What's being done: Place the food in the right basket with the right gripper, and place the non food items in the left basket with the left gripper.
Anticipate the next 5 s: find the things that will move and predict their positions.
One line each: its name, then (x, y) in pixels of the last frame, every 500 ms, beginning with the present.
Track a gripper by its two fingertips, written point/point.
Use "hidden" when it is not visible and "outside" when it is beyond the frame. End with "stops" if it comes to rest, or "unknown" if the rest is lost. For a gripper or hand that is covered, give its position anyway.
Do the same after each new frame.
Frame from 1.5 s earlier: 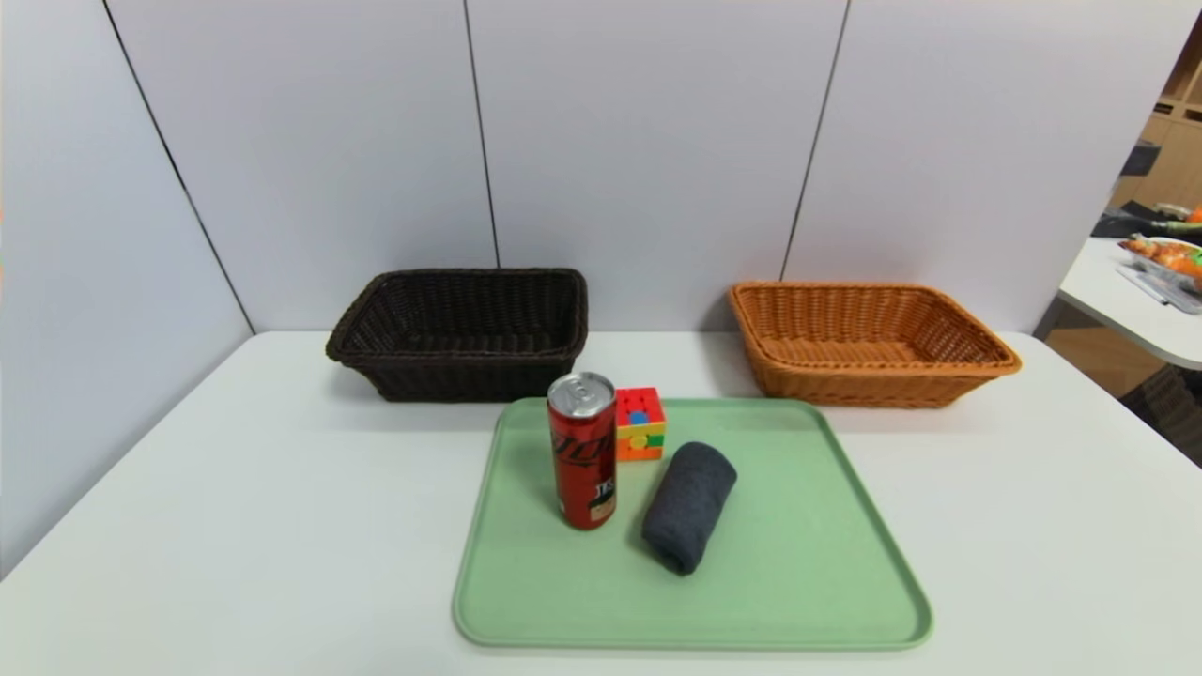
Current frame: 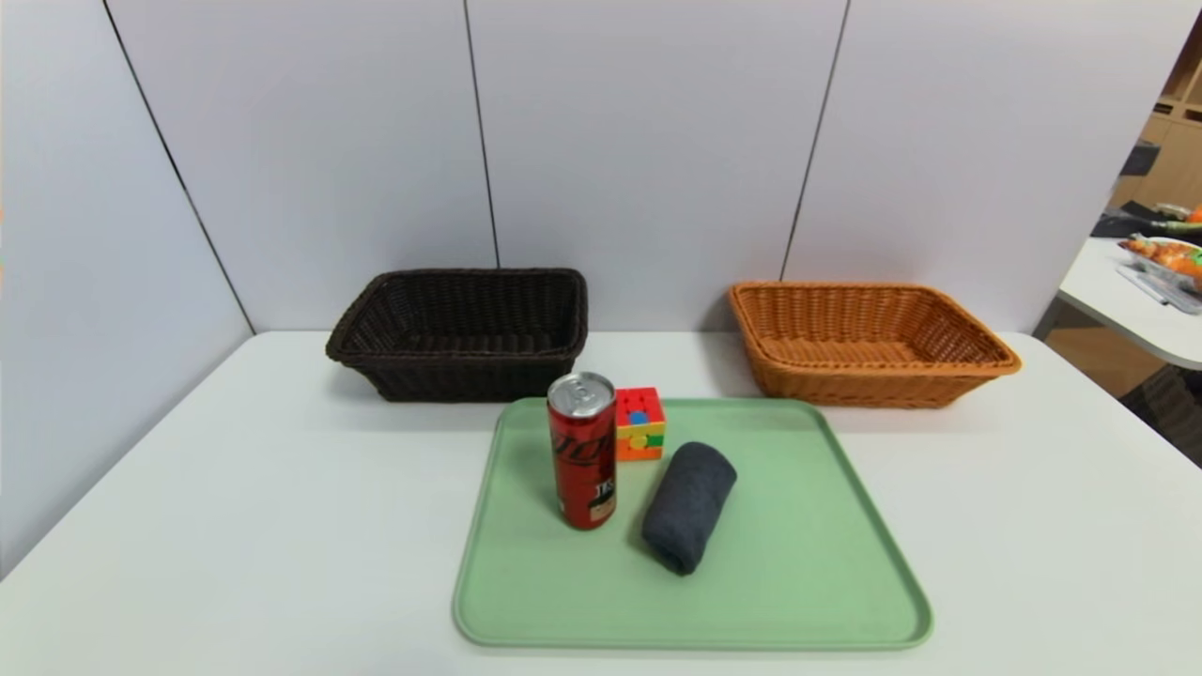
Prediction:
robot's left gripper: outside outside/(94, 571) (152, 477)/(245, 479) (251, 470)/(314, 504) (291, 451)/(348, 493) (297, 447)/(354, 487) (281, 432)/(340, 473) stops
robot's right gripper: outside (1180, 658)/outside (1059, 567)/(1124, 508) (924, 472)/(970, 409) (781, 494)/(819, 407) (667, 483)/(708, 396) (605, 463)/(649, 383) (554, 461)/(605, 387) (541, 454)/(595, 384) stops

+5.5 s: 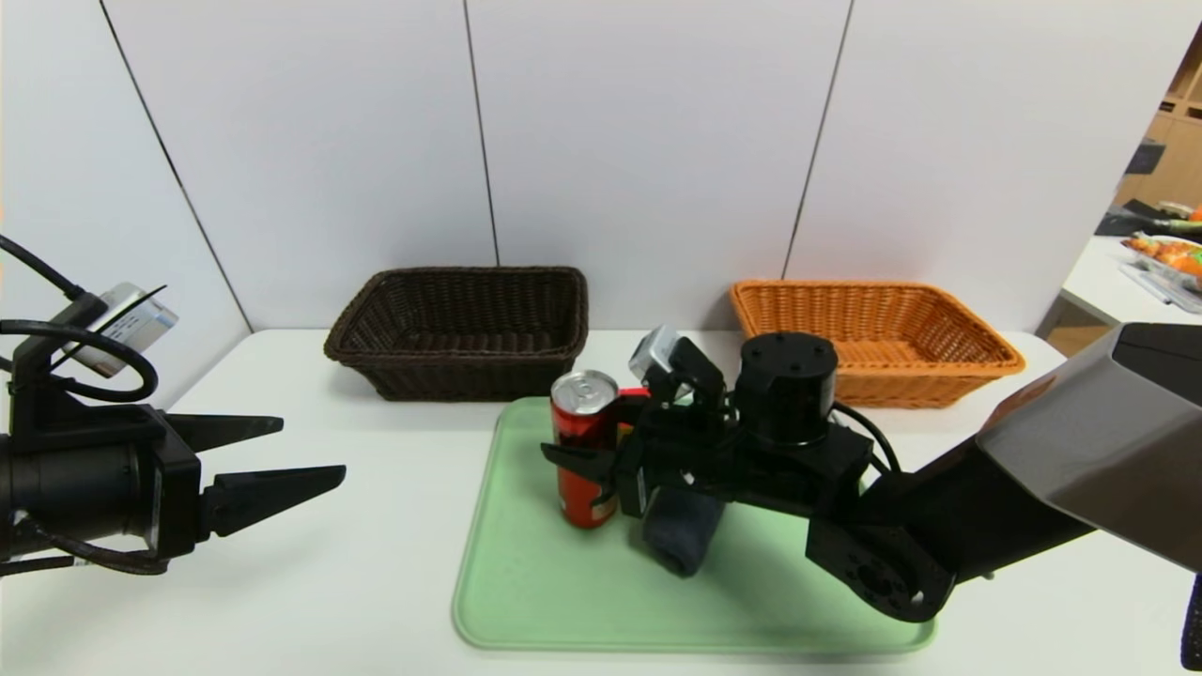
red soda can: (586, 449) (587, 445) (603, 391) (661, 304) (762, 255) (840, 247) (880, 274) (871, 297) (859, 307) stops
robot's right gripper: (552, 432)/(582, 393) (553, 429)/(583, 391) (570, 367)/(604, 334) (634, 272)/(670, 250) (739, 211)/(775, 196) (829, 216)/(865, 206) (860, 248)/(896, 239) (850, 273)/(884, 266) (844, 277)/(877, 270) (839, 283)/(871, 276) (836, 285)/(876, 277)

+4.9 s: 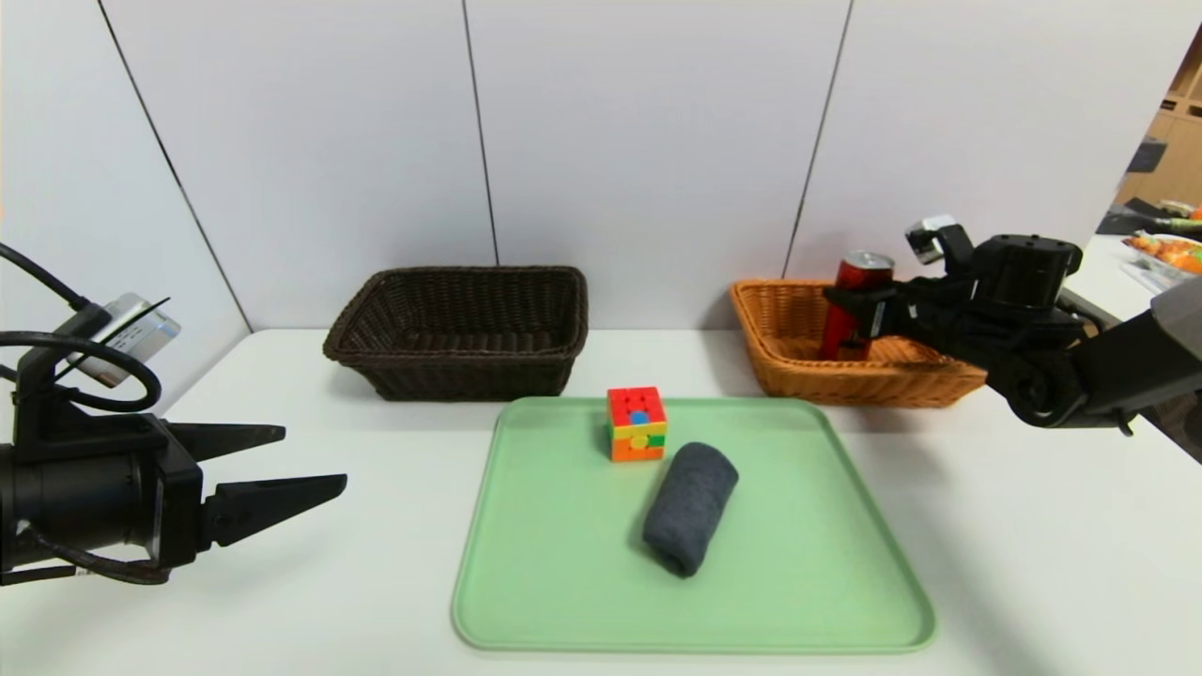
robot's left gripper: (282, 438)/(340, 478) (283, 439)/(342, 479) (283, 439)/(342, 478) (281, 437)/(340, 478) (273, 447)/(332, 492) (280, 455)/(334, 504) (311, 448)/(357, 505) (381, 415)/(415, 485) (475, 411)/(518, 484) (554, 427)/(622, 494) (613, 441)/(695, 507)
robot's right gripper: (837, 285)/(874, 277) (831, 284)/(883, 273) (848, 264)/(908, 253) (884, 230)/(954, 218) (932, 227)/(1011, 213) (908, 312)/(978, 286) (886, 398)/(935, 351) (878, 440)/(923, 385) (878, 441)/(923, 387) (873, 444)/(919, 392) (869, 444)/(916, 394)

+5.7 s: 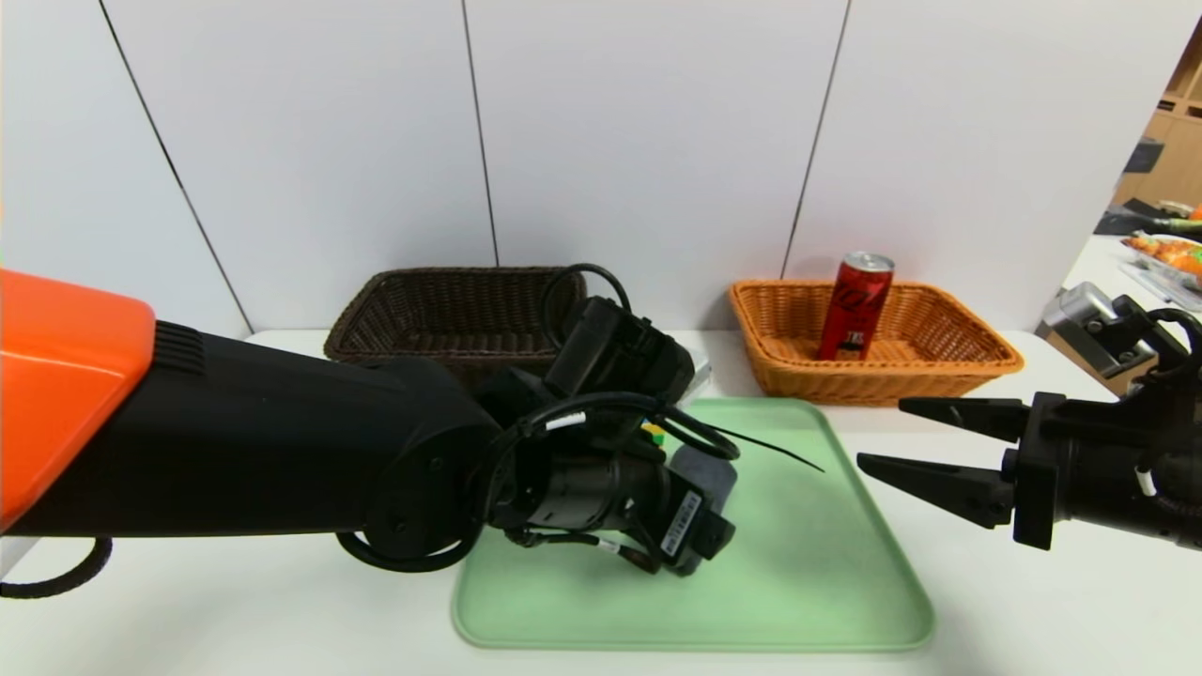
rolled grey towel: (689, 507) (689, 507) (689, 507) (689, 507) (689, 507) (689, 507) (689, 507) (689, 507) (689, 493) (648, 430) (532, 312)
robot's left gripper: (636, 464)/(726, 522) (634, 469)/(728, 525) (643, 487)/(738, 543) (655, 484)/(749, 539) (654, 486)/(746, 540) (655, 487)/(746, 540) (654, 489)/(745, 543) (668, 499)/(724, 532) (686, 500)/(702, 510) (664, 437)/(682, 445) (528, 322)/(544, 325)

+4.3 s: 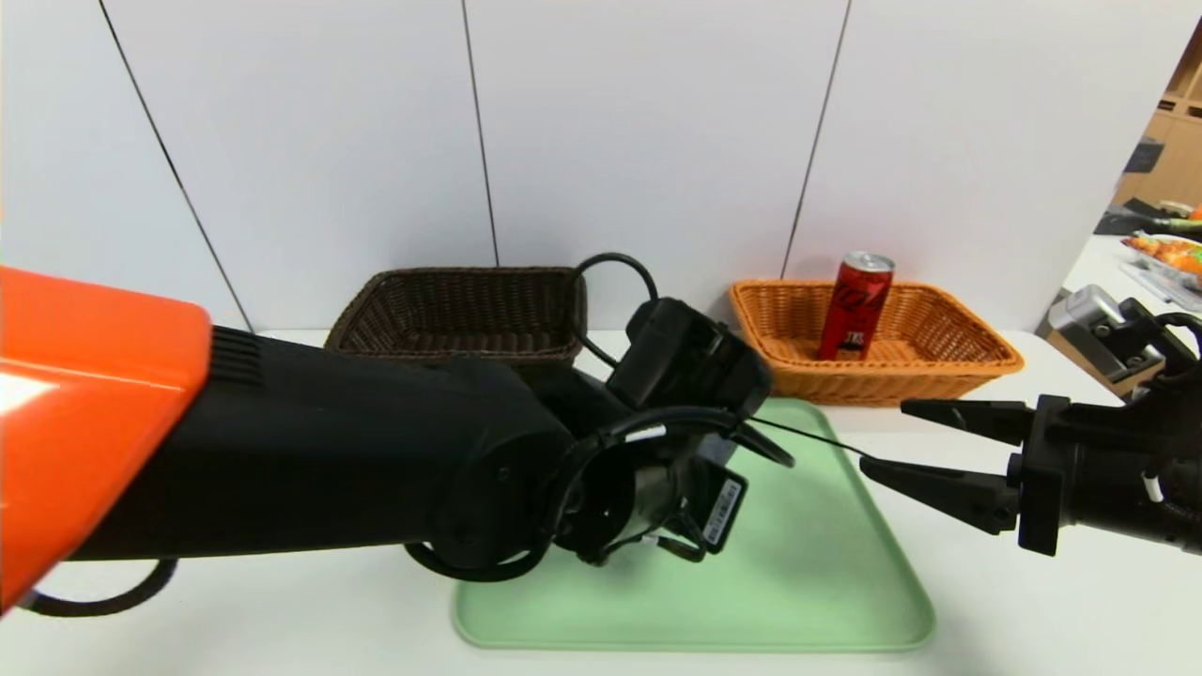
rolled grey towel: (687, 469) (571, 351) (472, 284) (433, 271) (434, 283) (441, 299) (449, 315) (460, 324) (472, 333) (481, 340) hidden
robot's left gripper: (683, 468)/(700, 477) (579, 353)/(595, 358) (458, 286)/(474, 288) (425, 284)/(440, 285) (439, 302)/(452, 302) (442, 324)/(454, 324) (438, 322)/(467, 322) (426, 314)/(481, 312) (434, 279)/(506, 273) (525, 309)/(615, 307) (560, 365)/(657, 381)
robot's right gripper: (871, 451)/(918, 399) (873, 456)/(920, 404) (877, 462)/(923, 409) (882, 474)/(928, 418) stops

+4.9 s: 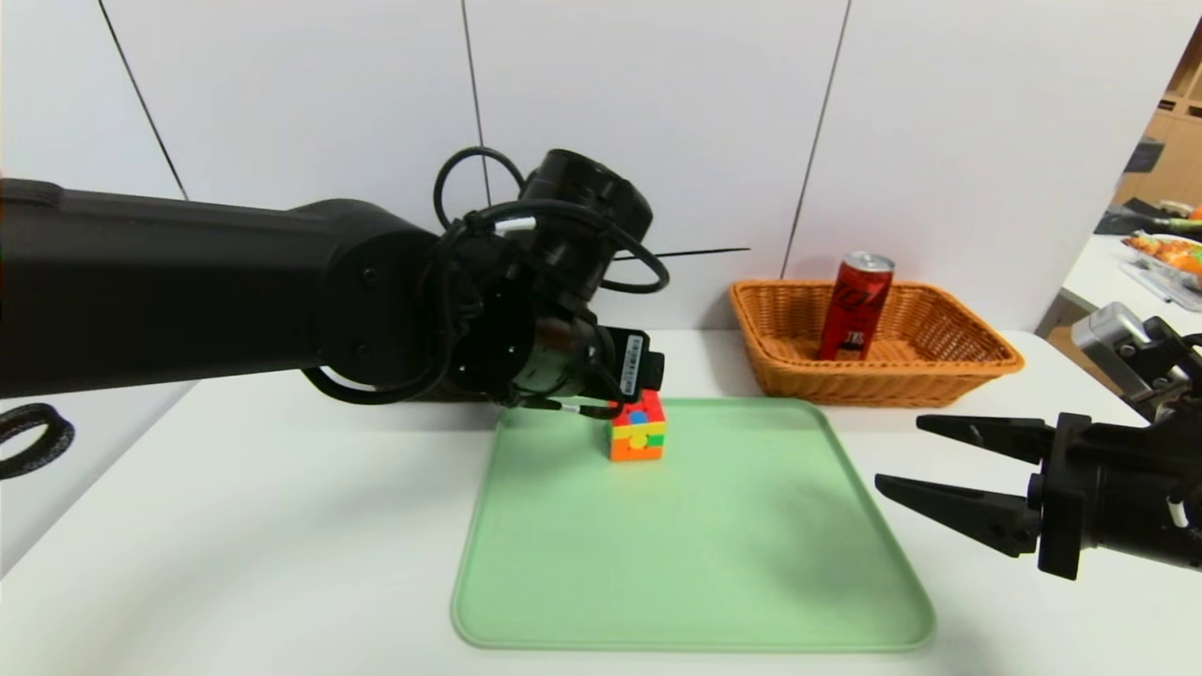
Rubik's cube: (637, 424) (637, 424) (637, 424) (637, 424) (637, 424) (637, 424) (637, 424) (637, 424) (637, 424) (631, 418) (616, 385)
robot's left gripper: (555, 356)/(652, 370) (569, 382)/(667, 398) (570, 418)/(666, 435) (579, 425)/(674, 438) (599, 418)/(692, 424) (603, 413)/(691, 417) (601, 418)/(686, 421) (600, 418)/(685, 421) (608, 418)/(672, 420) (613, 416)/(660, 417) (599, 387)/(649, 388)

